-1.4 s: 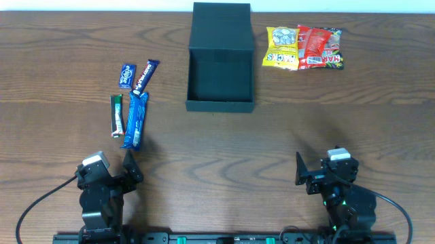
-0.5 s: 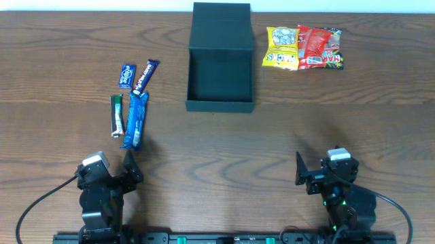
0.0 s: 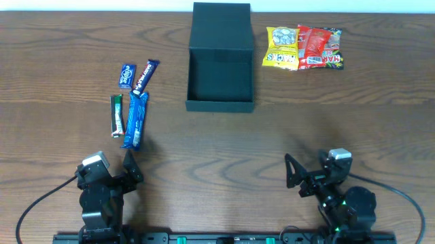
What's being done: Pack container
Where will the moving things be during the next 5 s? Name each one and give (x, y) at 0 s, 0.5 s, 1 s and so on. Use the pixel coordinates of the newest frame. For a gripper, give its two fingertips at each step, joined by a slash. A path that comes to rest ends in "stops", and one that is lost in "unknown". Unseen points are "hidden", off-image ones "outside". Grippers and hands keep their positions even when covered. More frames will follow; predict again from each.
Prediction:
dark green box with open lid: (220, 58) (220, 58) (220, 58) (221, 59) (222, 60) (226, 67) (218, 82) (217, 92) stops
robot's right gripper: (287, 157)/(315, 152) (278, 160)/(290, 152) (273, 115)/(290, 116) (238, 83)/(270, 86) (241, 97)/(269, 98) (259, 107)/(259, 107) (252, 126)/(252, 126) (252, 140)/(252, 140) (240, 141)/(272, 140) (256, 113)/(295, 109) (274, 126)/(315, 120)

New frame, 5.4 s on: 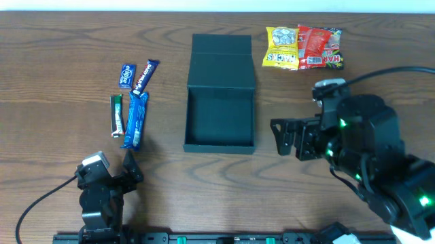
yellow Hacks candy bag: (281, 48) (281, 48) (281, 48) (281, 48) (281, 48) (281, 47) (280, 46) (283, 40) (281, 47) (239, 89) (208, 117)
robot's left gripper: (98, 159)/(130, 149) (111, 157)/(141, 150) stops
robot's right gripper: (272, 122)/(313, 117) (264, 95)/(304, 95) (301, 47)/(329, 53) (285, 25)/(309, 30) (276, 43)/(297, 46) (278, 45)/(297, 48) (284, 46)/(288, 46) (287, 31)/(288, 31) (294, 57)/(295, 57) (225, 110)/(226, 110) (212, 119)/(213, 119)

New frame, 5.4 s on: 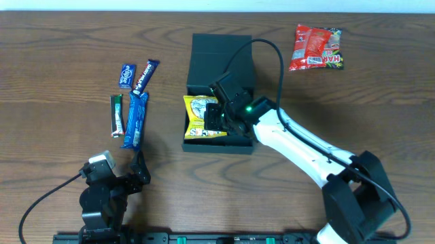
robot's right gripper: (208, 122)/(209, 122) (209, 125)/(209, 125) (189, 126)/(219, 129) (208, 114)/(208, 114) (210, 128)/(210, 128) (205, 122)/(205, 122) (228, 112)/(228, 112) (220, 130)/(220, 130) (215, 133)/(215, 133) (242, 124)/(242, 124) (248, 115)/(248, 115)

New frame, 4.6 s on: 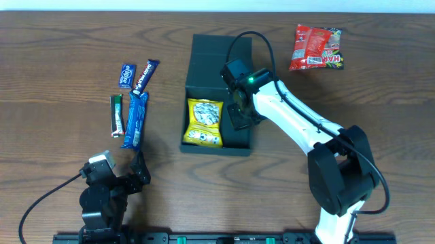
red snack bag: (311, 48) (310, 48) (310, 48) (310, 48) (309, 49) (307, 48) (306, 44) (290, 33) (269, 47) (255, 79) (240, 112)
robot's right gripper: (248, 123)/(248, 123) (243, 104)/(243, 104) (328, 49)/(328, 49) (312, 44)/(334, 55) (313, 46)/(334, 57) (313, 52)/(324, 58) (315, 52)/(315, 52) (310, 14)/(310, 14) (293, 56)/(293, 56) (237, 98)/(237, 98) (236, 113)/(236, 113)

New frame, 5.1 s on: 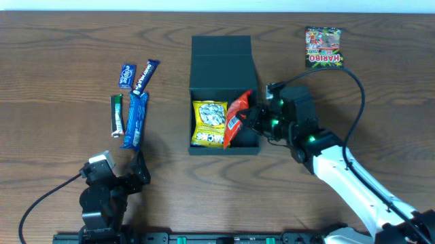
robot's right gripper: (237, 115)/(237, 115) (238, 121)/(245, 128) (242, 102)/(262, 111) (241, 122)/(250, 122) (253, 129)/(253, 129) (253, 132)/(253, 132) (252, 131)/(252, 131) (243, 98)/(243, 98) (246, 108)/(246, 108) (247, 107)/(247, 107) (251, 106)/(251, 106)

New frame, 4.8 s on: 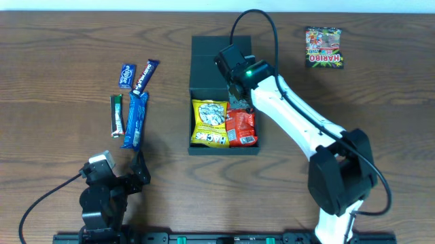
Haribo candy bag: (324, 47) (324, 47) (324, 47) (324, 47) (324, 47) (324, 47) (324, 47) (324, 47) (323, 43) (321, 37) (319, 31)
robot's right gripper: (250, 98)/(250, 98) (250, 111)/(250, 111) (250, 112)/(250, 112) (301, 36)/(301, 36) (357, 29)/(359, 30) (339, 34)/(359, 51) (330, 27)/(354, 38) (327, 43)/(349, 50) (329, 49)/(343, 54) (334, 51)/(335, 52) (327, 31)/(327, 31)

